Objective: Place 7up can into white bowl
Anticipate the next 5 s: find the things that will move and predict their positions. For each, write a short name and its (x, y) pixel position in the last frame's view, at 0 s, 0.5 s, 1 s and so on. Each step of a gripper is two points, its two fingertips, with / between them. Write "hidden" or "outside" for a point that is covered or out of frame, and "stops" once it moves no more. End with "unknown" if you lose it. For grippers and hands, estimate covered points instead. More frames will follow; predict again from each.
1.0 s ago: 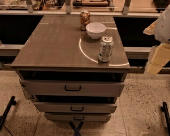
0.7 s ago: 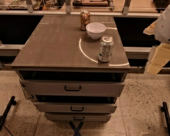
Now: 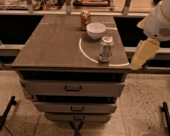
silver 7up can: (106, 49) (106, 49) (106, 49) (106, 49) (106, 49) (106, 49) (106, 49) (107, 47) (112, 40) (110, 23) (104, 5)
robot gripper: (134, 67)/(138, 25) (121, 57)/(131, 20) (108, 47)/(124, 15) (107, 47)/(121, 17) (101, 46)/(114, 22) (101, 46)/(111, 26) (101, 45)/(107, 31) (101, 42)/(106, 32) (103, 36)/(107, 25) (103, 24)/(106, 12) outside

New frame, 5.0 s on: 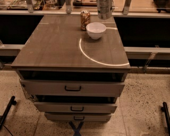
silver 7up can: (104, 5) (98, 4) (94, 5) (95, 5) (95, 5) (96, 9) (98, 13) (100, 18) (100, 21) (100, 23) (97, 25)
robot gripper: outside outside outside outside outside (92, 1)/(95, 0) (93, 4)/(95, 2) (95, 8)/(97, 5) (96, 12)/(98, 8) (98, 14)/(98, 10) (97, 14)/(95, 10)

